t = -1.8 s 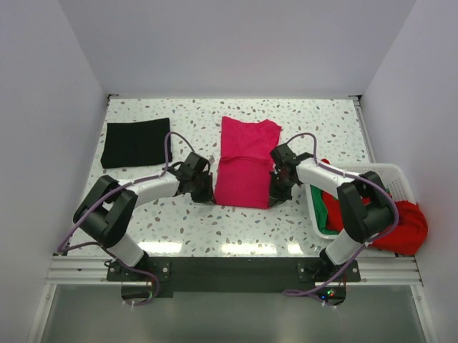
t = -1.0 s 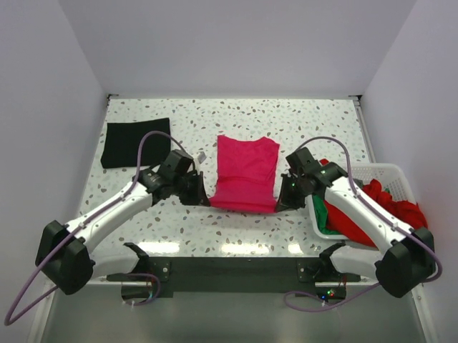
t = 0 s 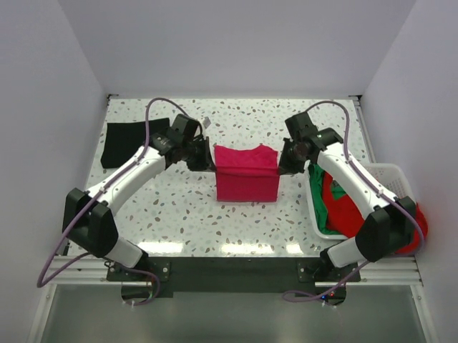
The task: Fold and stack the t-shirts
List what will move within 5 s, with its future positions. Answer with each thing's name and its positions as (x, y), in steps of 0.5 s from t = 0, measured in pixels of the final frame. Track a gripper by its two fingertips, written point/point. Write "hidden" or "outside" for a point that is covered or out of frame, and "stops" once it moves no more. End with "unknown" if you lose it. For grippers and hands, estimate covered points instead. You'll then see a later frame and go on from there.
pink t-shirt: (247, 174) (247, 170) (247, 164) (247, 162) (247, 162) (247, 162) (247, 162) (247, 162) (247, 162) (247, 162) (241, 161)
robot's left gripper: (215, 170)/(215, 170) (217, 156)/(217, 156) (217, 146)/(217, 146) (216, 146)/(216, 146) (202, 146)/(214, 141) (206, 167)/(216, 162) (210, 166)/(219, 162) (213, 166)/(222, 161) (216, 162)/(225, 157) (225, 160)/(228, 158) (220, 157)/(220, 157)
robot's right gripper: (280, 173)/(280, 173) (277, 151)/(277, 151) (275, 139)/(275, 139) (272, 139)/(272, 139) (268, 131)/(283, 134) (256, 157)/(269, 158) (251, 167)/(263, 169) (251, 167)/(263, 169) (249, 168)/(261, 170) stops

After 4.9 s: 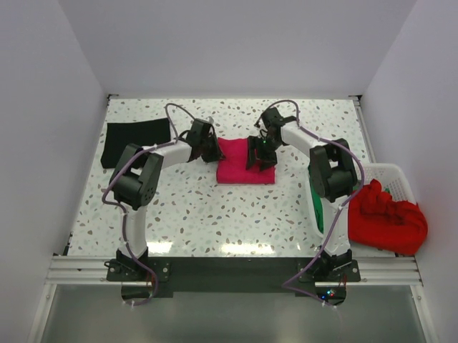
pink t-shirt: (245, 161) (221, 160) (198, 158) (179, 146) (164, 137) (158, 134) (153, 134) (148, 135) (144, 138) (141, 141) (140, 141)
robot's left gripper: (223, 158)/(223, 158) (203, 147)/(203, 147) (182, 142)/(182, 142) (162, 123)/(162, 123) (152, 116)/(152, 116) (146, 111)/(146, 111) (137, 111)/(137, 111) (128, 119)/(128, 119) (122, 128)/(122, 128) (112, 129)/(131, 129) (167, 126)/(188, 124)
robot's right gripper: (247, 169)/(260, 170) (245, 171)/(257, 172) (247, 173)/(259, 174) (247, 174)/(260, 175) (247, 174)/(260, 175) (247, 175)/(260, 176) (247, 176)/(260, 177) (247, 176)/(260, 177) (248, 178)/(261, 179) (252, 179)/(266, 179) (255, 173)/(269, 172)

